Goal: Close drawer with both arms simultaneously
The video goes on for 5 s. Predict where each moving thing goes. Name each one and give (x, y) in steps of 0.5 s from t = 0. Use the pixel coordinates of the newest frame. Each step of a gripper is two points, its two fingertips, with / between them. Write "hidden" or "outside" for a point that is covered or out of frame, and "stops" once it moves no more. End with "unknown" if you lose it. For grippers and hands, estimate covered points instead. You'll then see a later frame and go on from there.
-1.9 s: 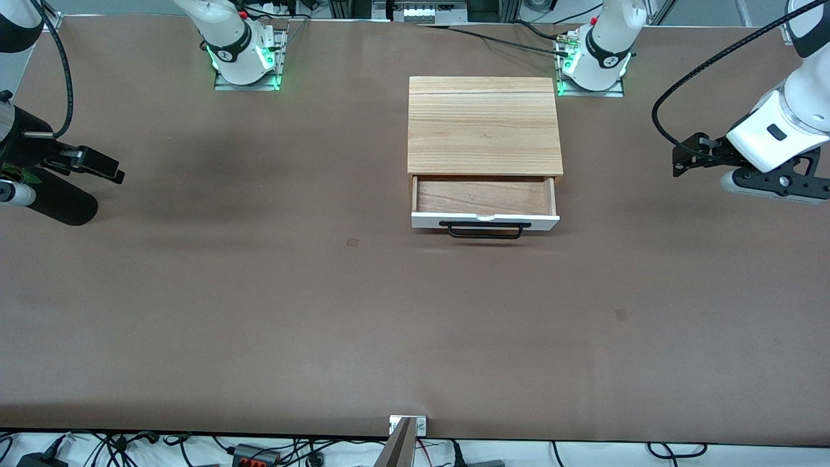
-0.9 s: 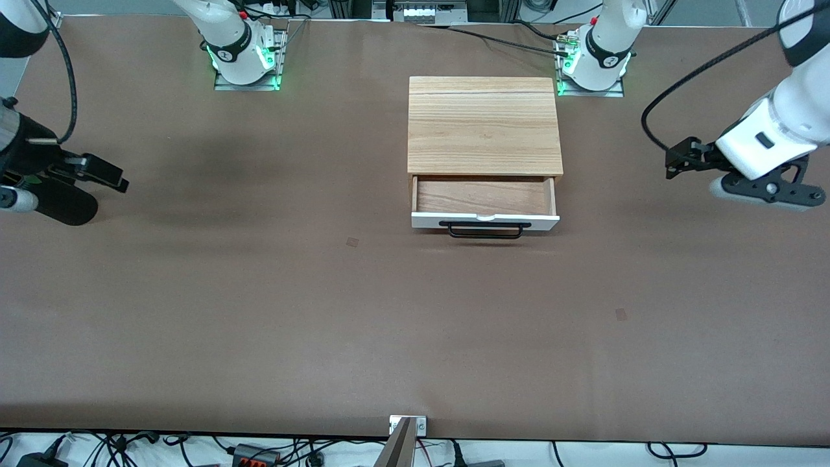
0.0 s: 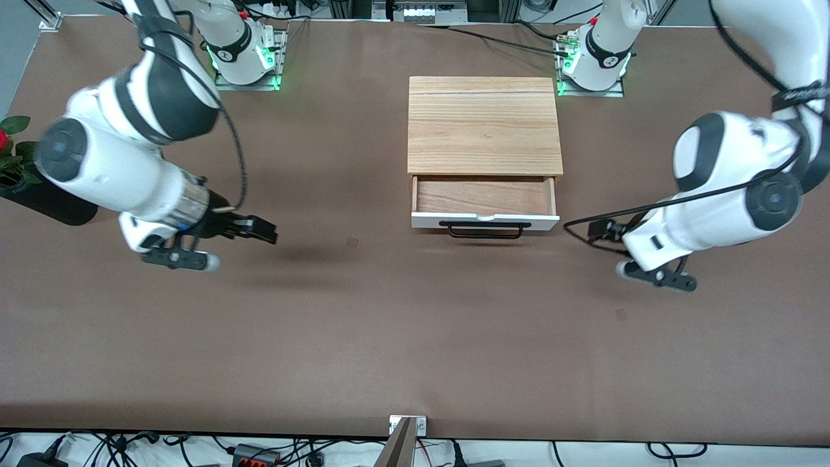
white-fronted wooden drawer with black handle: (485, 206) (485, 206) (485, 206) (485, 206) (485, 206) (485, 205) (485, 203) (485, 197) (484, 190) stops
robot's left gripper: (590, 239)/(630, 249) (555, 284)/(593, 294) (528, 273)/(563, 283) (514, 258)/(547, 264) (514, 241)/(545, 246) (514, 230)/(540, 233) (518, 225)/(543, 230) (512, 216)/(536, 220) (512, 200)/(535, 204) (515, 190)/(537, 193) (516, 190)/(538, 193)
robot's right gripper: (236, 236)/(275, 240) (310, 242)/(346, 243) (357, 245)/(391, 243) (366, 244)/(400, 242) (375, 244)/(409, 242) (389, 234)/(423, 231) (394, 229)/(427, 225) (392, 216)/(425, 212) (392, 195)/(425, 190) stops

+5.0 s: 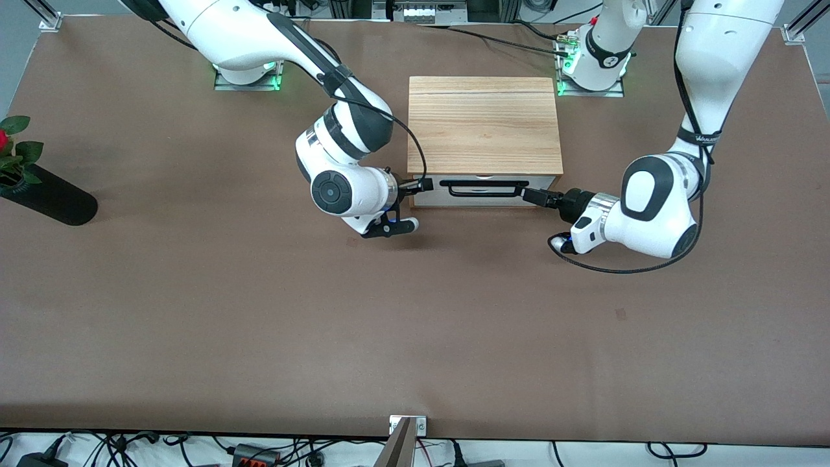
robot's left gripper: (516, 190)/(538, 193) (551, 209)/(575, 218) (605, 223)/(641, 236) (627, 242)/(668, 253) (660, 234)/(709, 236) (678, 213)/(730, 210) (670, 179)/(722, 182) (672, 176)/(724, 179) (675, 170)/(727, 172) stops
robot's right gripper: (392, 192)/(425, 186) (392, 192)/(425, 186) (385, 203)/(420, 198) (352, 230)/(388, 228) (271, 245)/(310, 250) (182, 239)/(220, 253) (150, 227)/(191, 243) (95, 211)/(139, 231) (42, 183)/(90, 203) (51, 157)/(101, 168) (61, 148)/(112, 151)

